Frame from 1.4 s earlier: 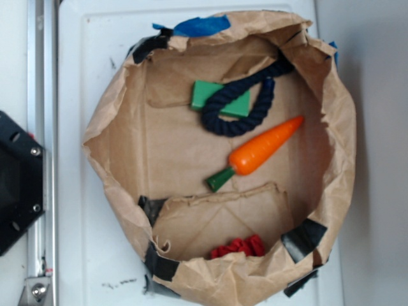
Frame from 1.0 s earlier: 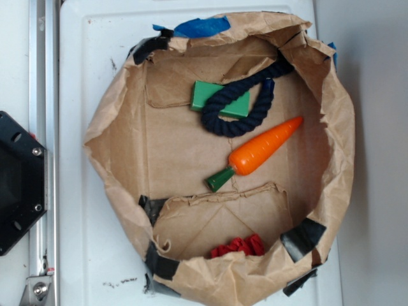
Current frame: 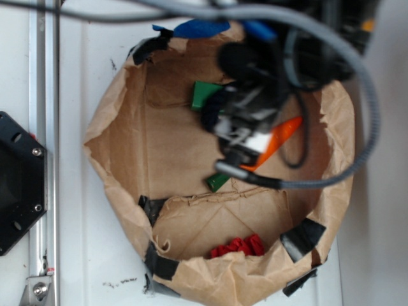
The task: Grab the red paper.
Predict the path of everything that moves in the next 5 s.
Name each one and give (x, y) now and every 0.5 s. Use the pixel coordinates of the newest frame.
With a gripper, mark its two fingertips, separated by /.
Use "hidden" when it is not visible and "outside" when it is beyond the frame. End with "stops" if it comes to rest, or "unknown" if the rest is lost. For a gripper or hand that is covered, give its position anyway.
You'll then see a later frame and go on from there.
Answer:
black robot gripper: (258, 128)/(290, 67) (211, 149)/(270, 103) (195, 145)/(267, 110) (220, 164)/(285, 136) (216, 215)/(279, 193) (199, 231)/(261, 213) (199, 235)/(261, 216) (203, 237)/(265, 219) (207, 235)/(266, 218) (228, 218)/(286, 198) (230, 234)/(286, 221)

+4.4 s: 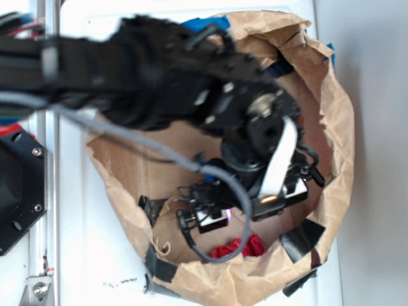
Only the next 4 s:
crumpled red paper: (238, 251) (238, 253) (240, 256) (245, 261) (249, 263) (236, 264) (223, 259) (217, 206) (213, 174)
black robot gripper: (228, 215)/(286, 194) (230, 231)/(286, 216) (232, 244)/(285, 234) (237, 251)/(282, 243) (246, 251)/(273, 246) (230, 251)/(254, 245) (207, 245)/(229, 238) (199, 200)/(221, 191) (194, 173)/(215, 163)

